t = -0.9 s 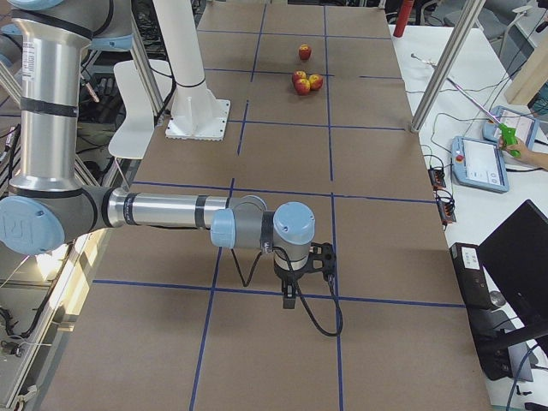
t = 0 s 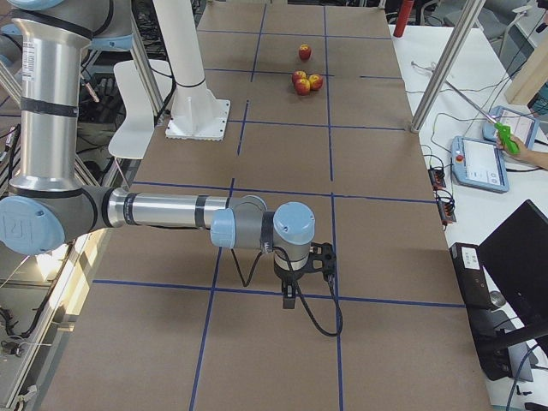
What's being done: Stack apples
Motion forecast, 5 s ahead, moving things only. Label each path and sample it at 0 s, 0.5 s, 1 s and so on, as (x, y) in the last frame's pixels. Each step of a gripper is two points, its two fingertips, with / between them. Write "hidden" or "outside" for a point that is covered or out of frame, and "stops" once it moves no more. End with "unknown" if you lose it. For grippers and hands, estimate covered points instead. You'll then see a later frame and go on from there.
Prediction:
red apple: (305, 52) (305, 52) (305, 52) (305, 52) (305, 52) (305, 51) (306, 48) (310, 46) (310, 52) (308, 61) (306, 70)
right gripper: outside outside (307, 24)/(306, 19) (307, 36)/(306, 30) (308, 48)/(308, 42) (307, 54)/(307, 48) (307, 50)/(307, 44) (311, 47)/(310, 42) (311, 55)/(311, 49) (310, 65)/(309, 59) (308, 75)/(308, 69)

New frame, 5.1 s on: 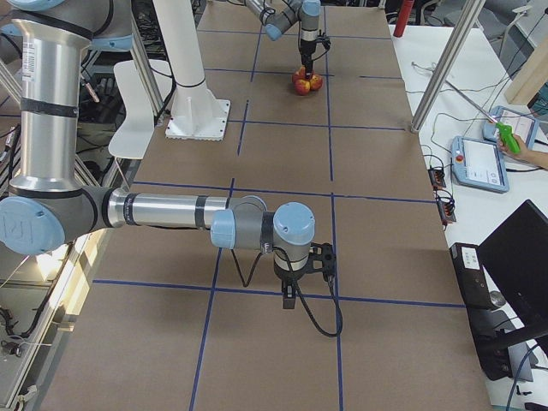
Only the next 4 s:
right gripper: (308, 76)/(307, 70) (312, 56)/(311, 51) (316, 36)/(315, 31) outside outside outside outside outside outside

